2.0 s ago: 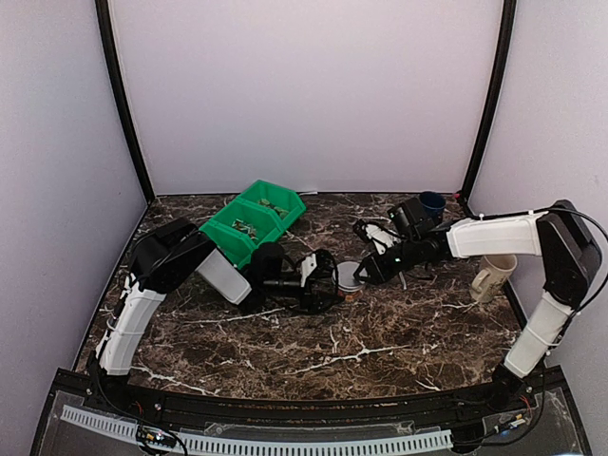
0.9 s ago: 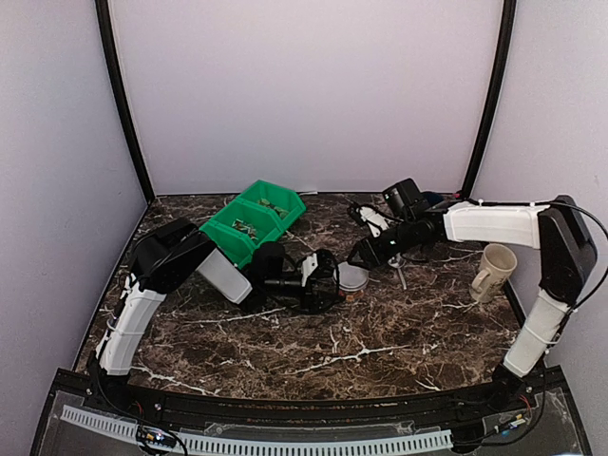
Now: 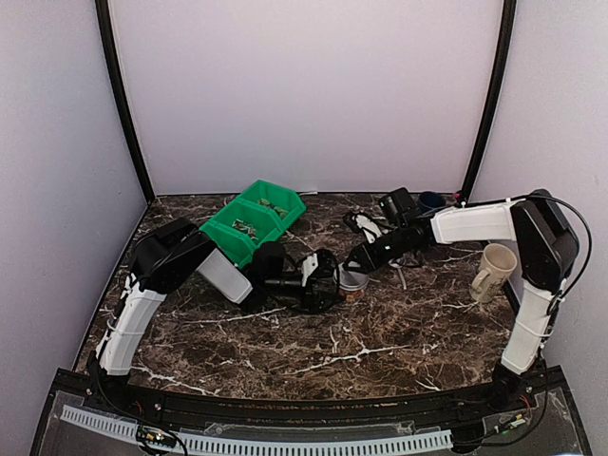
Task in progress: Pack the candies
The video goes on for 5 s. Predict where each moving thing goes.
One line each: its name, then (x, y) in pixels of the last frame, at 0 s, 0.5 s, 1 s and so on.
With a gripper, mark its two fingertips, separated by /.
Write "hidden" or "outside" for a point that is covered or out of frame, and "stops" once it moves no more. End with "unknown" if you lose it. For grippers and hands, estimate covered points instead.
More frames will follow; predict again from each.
clear candy jar: (351, 284) (351, 284) (351, 284) (351, 284) (353, 285) (356, 286) (358, 288) (359, 289) stops
round silver jar lid: (352, 276) (352, 276) (352, 276) (352, 276) (354, 277) (357, 279) (358, 280) (360, 281) stops
robot's left gripper: (336, 279)/(340, 304) (336, 279)/(340, 304) (337, 279)/(341, 304) (337, 279)/(341, 304) (337, 280)/(341, 304) (337, 280)/(341, 305) (338, 275)/(342, 306) (349, 283)/(345, 313) (354, 286)/(349, 314) (356, 289)/(352, 315) (356, 289)/(354, 314)
robot's right gripper: (344, 268)/(354, 262) (354, 273)/(362, 267) (363, 281)/(372, 276) (343, 254)/(354, 247) (342, 264)/(349, 260) (354, 268)/(360, 264) (359, 271)/(366, 267) (359, 272)/(366, 268) (359, 272)/(365, 268) (361, 274)/(367, 270) (373, 282)/(379, 278)

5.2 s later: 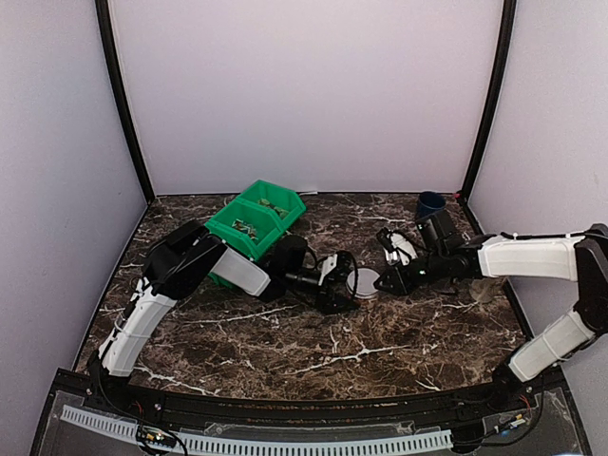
robot's right gripper: (375, 285)/(383, 281) (354, 265)/(361, 261) (359, 268)/(364, 266) (369, 280)/(376, 276) (371, 282)/(384, 260) (365, 292)/(373, 265) (358, 294)/(366, 268) (359, 294)/(366, 266) (360, 295)/(369, 267) (362, 295)/(371, 270) (357, 292)/(373, 270)

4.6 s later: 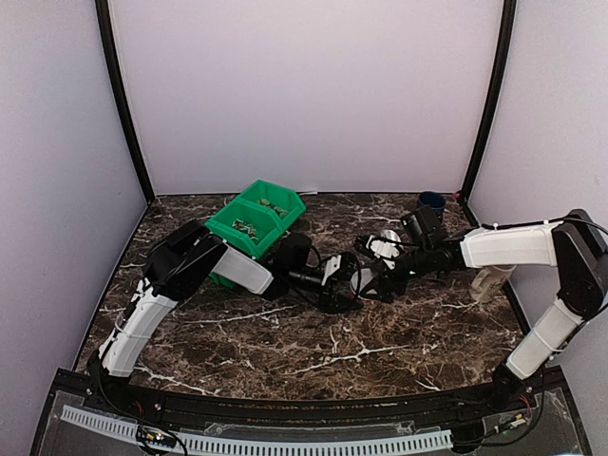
robot's right gripper: (361, 295)/(372, 270) (356, 290)/(374, 271) (351, 286)/(380, 271) (368, 280)/(394, 259) (367, 295)/(377, 263) (372, 304)/(373, 270) (371, 299)/(371, 267) (368, 296)/(367, 264) (366, 296)/(367, 268) (364, 293)/(369, 269) (358, 292)/(373, 270)

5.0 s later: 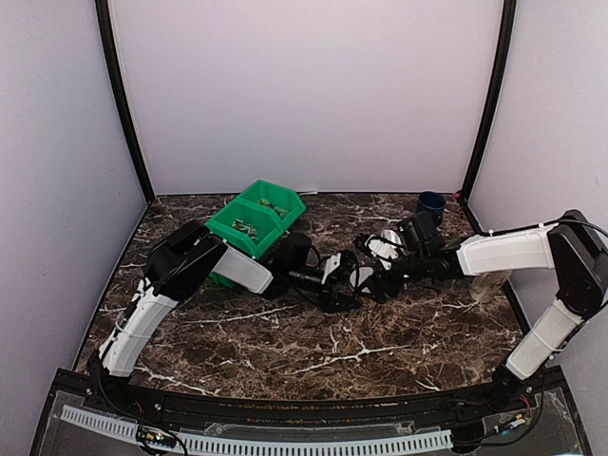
robot's right gripper: (358, 291)/(374, 269) (352, 282)/(382, 266) (366, 257)/(399, 240) (373, 255)/(405, 241) (372, 260)/(403, 245) (372, 262)/(396, 257) (367, 263)/(377, 262) (370, 264)/(374, 264) (378, 268)/(381, 268) (377, 268)/(392, 258) (370, 302)/(381, 277)

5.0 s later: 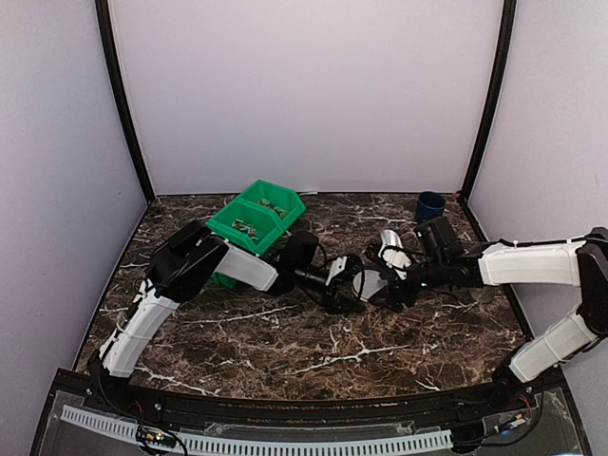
clear candy jar: (368, 292) (366, 293) (365, 293) (364, 294) (363, 294) (364, 293) (369, 292) (356, 286) (336, 279) (329, 280) (327, 280)
round silver jar lid: (370, 284) (367, 285) (366, 286) (365, 286) (364, 286) (365, 285) (370, 283) (356, 277) (336, 268) (329, 270) (326, 271)
robot's left gripper: (363, 290)/(358, 316) (363, 293)/(357, 319) (361, 293)/(355, 319) (361, 294)/(355, 319) (362, 293)/(356, 318) (361, 293)/(355, 318) (350, 282)/(351, 312) (311, 284)/(320, 314) (283, 275)/(303, 300) (251, 255)/(283, 273) (215, 230)/(254, 242)
robot's right gripper: (370, 302)/(380, 277) (367, 301)/(377, 274) (363, 302)/(375, 272) (360, 300)/(372, 275) (357, 299)/(372, 275) (353, 296)/(374, 275) (360, 294)/(383, 273) (354, 293)/(376, 273) (326, 280)/(347, 261) (313, 279)/(337, 258) (363, 216)/(400, 204)

